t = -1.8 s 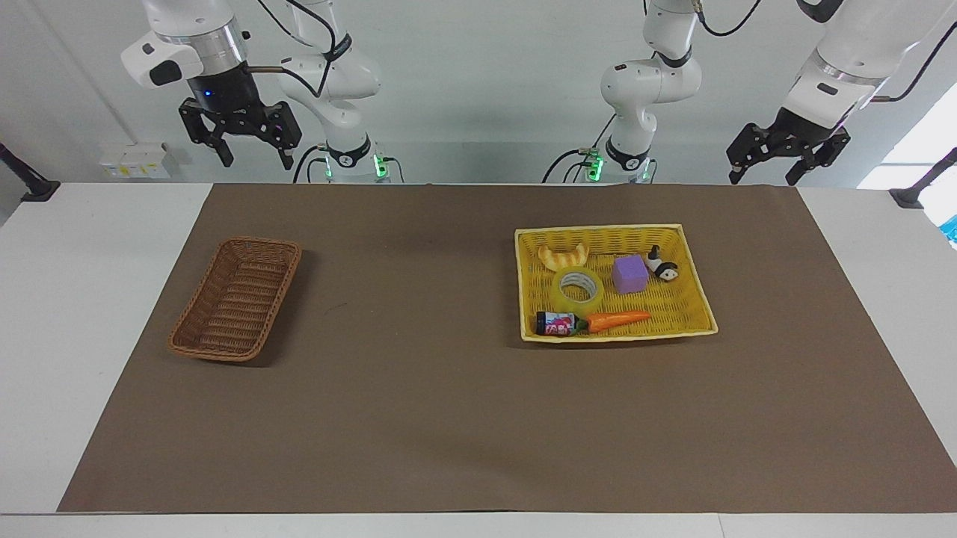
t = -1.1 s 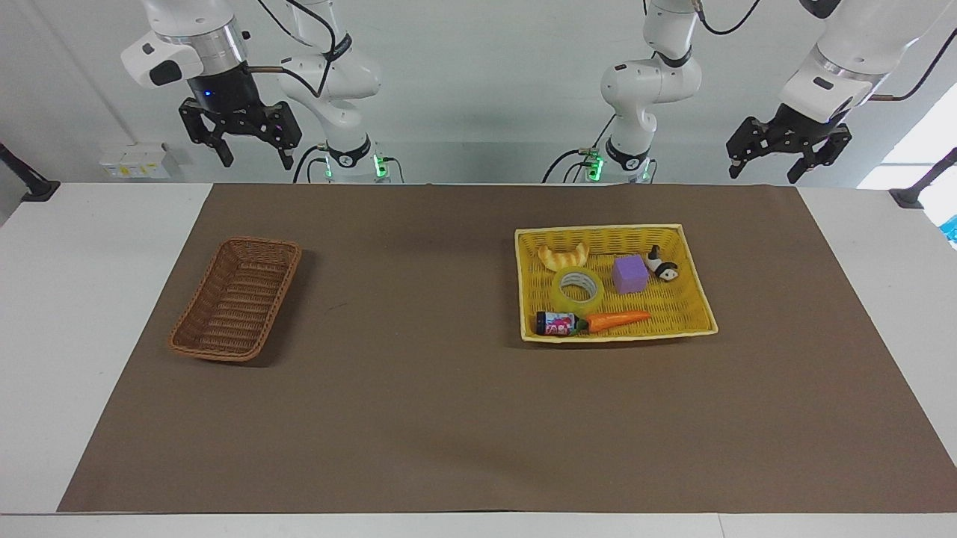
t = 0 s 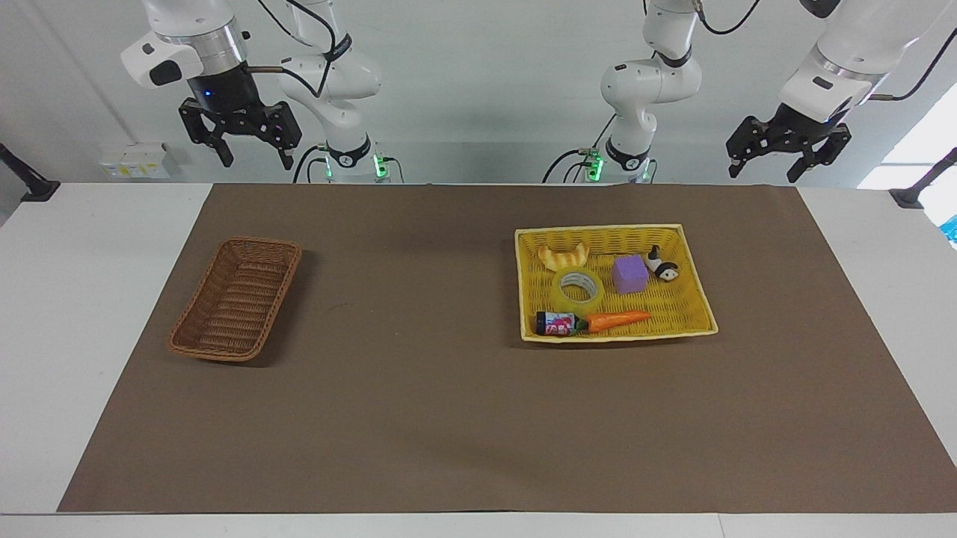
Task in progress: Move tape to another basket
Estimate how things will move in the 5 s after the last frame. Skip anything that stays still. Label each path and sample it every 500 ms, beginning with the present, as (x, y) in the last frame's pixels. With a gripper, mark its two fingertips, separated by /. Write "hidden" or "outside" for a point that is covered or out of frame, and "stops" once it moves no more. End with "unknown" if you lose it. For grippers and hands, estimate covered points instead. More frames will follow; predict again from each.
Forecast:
yellow tape roll: (577, 290) (577, 290) (577, 290) (577, 290) (577, 290) (577, 290) (577, 290) (577, 290) (577, 290) (587, 285) (603, 276)
robot's left gripper: (736, 174)/(790, 177) (735, 174)/(789, 177) (724, 177)/(777, 182) (676, 204)/(728, 209) (635, 244)/(682, 248) (602, 286)/(643, 288) (589, 299)/(628, 301) (578, 297)/(613, 299) (592, 299)/(601, 299) (604, 289)/(613, 290) (621, 278)/(631, 278)
robot's right gripper: (232, 163)/(288, 166) (232, 163)/(288, 166) (232, 163)/(288, 166) (232, 163)/(288, 166) (232, 163)/(288, 166) (232, 163)/(288, 166) (232, 163)/(288, 166) (232, 163)/(288, 166) (232, 163)/(288, 166) (233, 163)/(289, 166) (278, 187)/(330, 182)

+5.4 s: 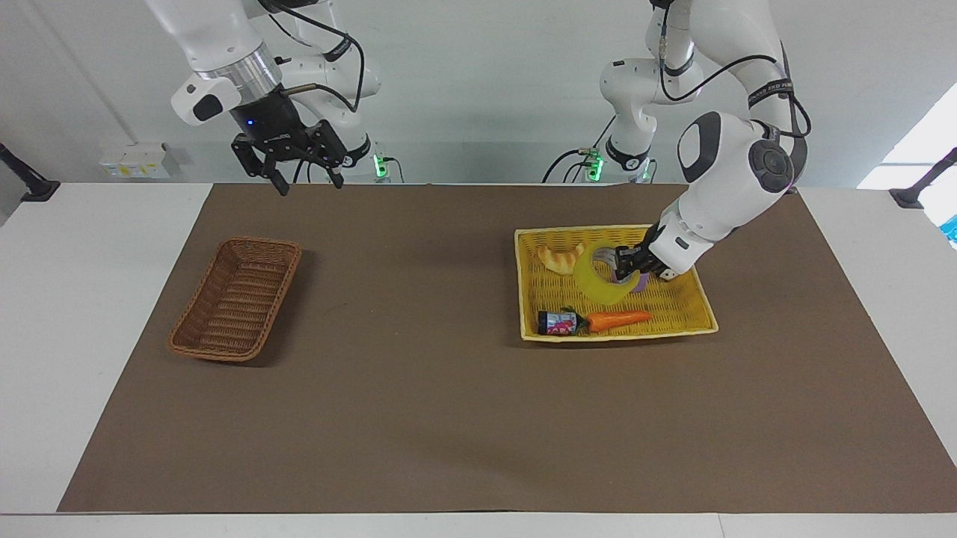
yellow tape roll: (606, 272) (507, 246) (474, 238) (452, 230) (438, 225) (428, 230) (422, 233) (401, 241) (271, 282) (247, 286) (240, 279)
robot's left gripper: (586, 267)/(595, 268) (504, 252)/(513, 254) (474, 242)/(483, 244) (453, 235)/(462, 237) (446, 234)/(455, 237) (443, 232)/(459, 236) (463, 213)/(499, 221) (535, 226)/(570, 230) (640, 251)/(682, 252) (708, 238)/(758, 238) (722, 226)/(772, 228)
robot's right gripper: (358, 211)/(402, 205) (414, 244)/(451, 238) (418, 250)/(453, 238) (417, 244)/(452, 229) (417, 238)/(442, 225) (425, 237)/(432, 233) (417, 241)/(417, 241) (347, 264)/(347, 264) (263, 286)/(264, 286) (213, 299)/(213, 299) (235, 286)/(235, 285)

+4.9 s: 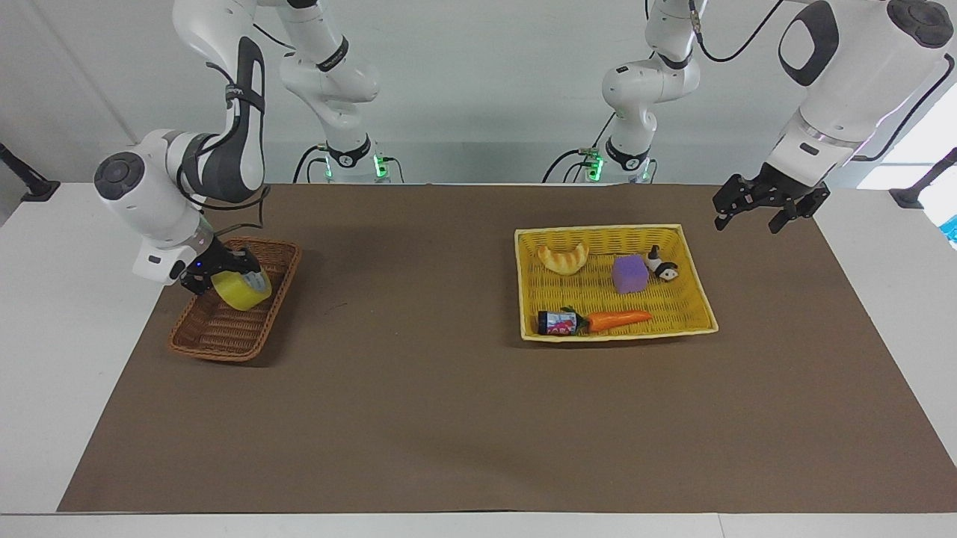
yellow tape roll: (241, 281) (242, 275) (245, 276) (245, 284) (242, 290) (235, 298) stops
robot's left gripper: (722, 227)/(773, 229) (719, 224)/(769, 226) (726, 207)/(777, 210) (732, 204)/(783, 207) (732, 204)/(783, 207) (732, 204)/(783, 207) (732, 204)/(783, 207) (733, 204)/(784, 207) (738, 203)/(790, 205) stops
robot's right gripper: (233, 288)/(233, 288) (239, 278)/(239, 278) (241, 283)/(244, 282) (222, 303)/(251, 296) (194, 310)/(230, 301) (169, 296)/(214, 287) (216, 251)/(267, 251) (236, 193)/(288, 197) (217, 150)/(271, 155) stops

